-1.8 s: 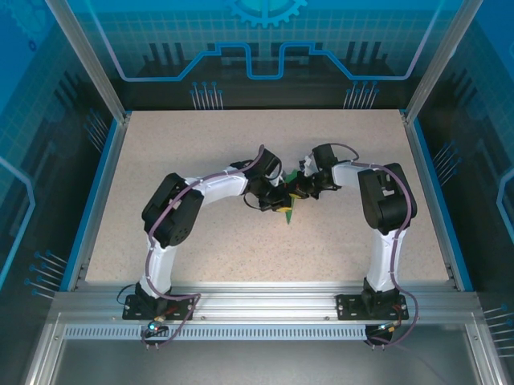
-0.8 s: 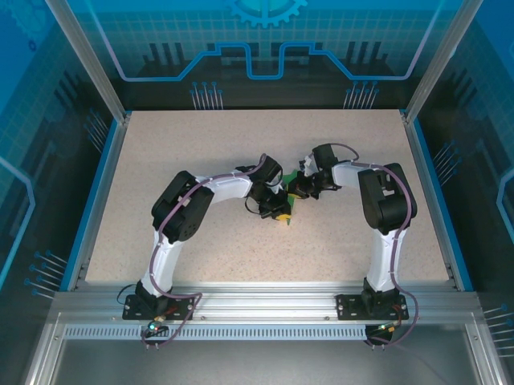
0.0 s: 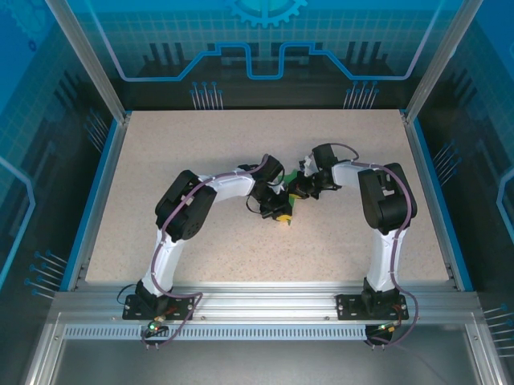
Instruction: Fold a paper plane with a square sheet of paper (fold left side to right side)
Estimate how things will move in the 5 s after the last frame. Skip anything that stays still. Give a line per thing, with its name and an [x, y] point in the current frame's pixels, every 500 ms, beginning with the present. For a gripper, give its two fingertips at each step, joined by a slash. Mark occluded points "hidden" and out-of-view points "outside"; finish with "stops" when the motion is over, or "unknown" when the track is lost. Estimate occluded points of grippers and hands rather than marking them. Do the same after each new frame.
robot's left gripper: [289, 220]/[290, 219] [290, 222]/[291, 222] [289, 224]/[290, 223] [286, 227]/[287, 226] [279, 197]/[280, 196] [285, 199]/[286, 198] stops
robot's right gripper: [288, 194]/[288, 194] [288, 195]/[288, 195] [288, 195]/[288, 195] [288, 195]/[288, 195] [288, 195]/[288, 195] [288, 195]/[288, 195] [289, 194]/[289, 194] [288, 193]/[289, 194] [294, 185]/[295, 185] [289, 217]/[289, 217] [287, 218]/[287, 218]

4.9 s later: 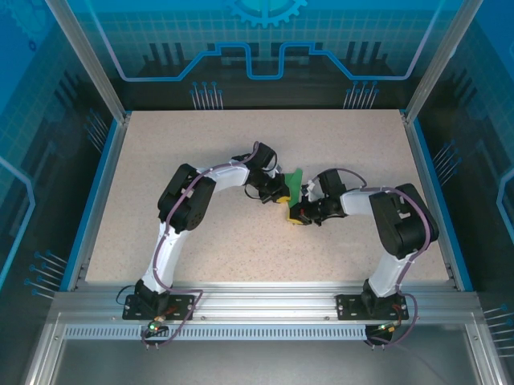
robot's left gripper: [288, 200]/[288, 200] [288, 200]/[288, 200] [286, 195]/[288, 194] [296, 184]/[298, 183] [292, 191]/[295, 189] [292, 190]/[294, 189] [292, 190]/[295, 189] [292, 190]/[294, 189] [291, 188]/[298, 185] [262, 162]/[273, 157] [239, 178]/[253, 172]
robot's right gripper: [287, 218]/[287, 218] [287, 219]/[287, 219] [288, 220]/[288, 220] [288, 220]/[288, 220] [288, 221]/[288, 221] [290, 220]/[290, 220] [288, 210]/[288, 210] [290, 217]/[290, 217] [294, 222]/[296, 223] [291, 195]/[303, 195] [298, 198]/[299, 197]

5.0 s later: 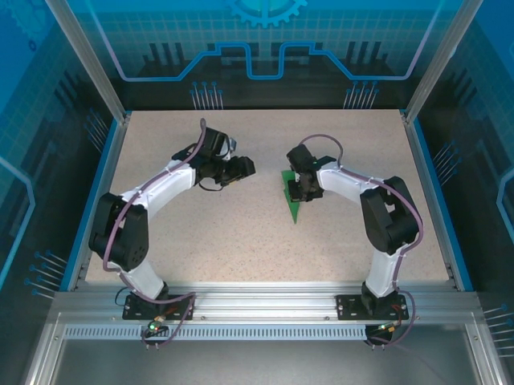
green paper plane: [293, 189] [292, 194] [291, 199] [290, 203] [290, 203] [290, 202] [292, 195] [295, 185] stops
robot's left gripper: [239, 178]/[253, 172] [223, 166]/[240, 160] [217, 169]/[236, 163] [215, 170]/[236, 164] [204, 170]/[230, 162] [202, 170]/[228, 162] [200, 168]/[226, 161] [200, 168]/[226, 161] [199, 169]/[226, 162] [198, 170]/[225, 162] [173, 174]/[200, 164]
robot's right gripper: [298, 198]/[299, 197] [286, 192]/[286, 192] [296, 211]/[296, 211] [301, 206]/[306, 207] [291, 217]/[301, 215] [289, 218]/[295, 216] [290, 202]/[291, 202] [293, 200]/[294, 200] [291, 200]/[296, 200] [288, 197]/[301, 196] [323, 179]/[352, 180]

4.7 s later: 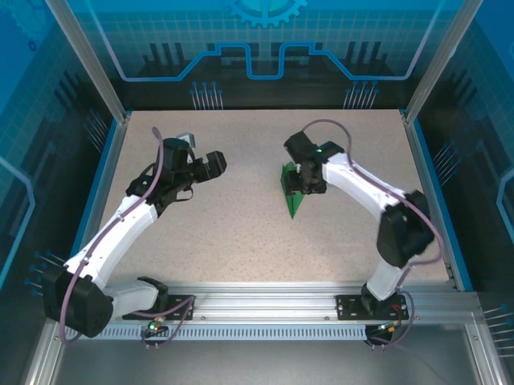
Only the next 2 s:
robot's left gripper: [194, 168]/[220, 160] [161, 182]/[189, 173] [166, 187]/[195, 186] [172, 183]/[198, 186] [170, 179]/[196, 179]
robot's right gripper: [292, 191]/[311, 190] [344, 186]/[374, 190] [343, 192]/[371, 193] [330, 186]/[357, 182] [330, 182]/[356, 178]

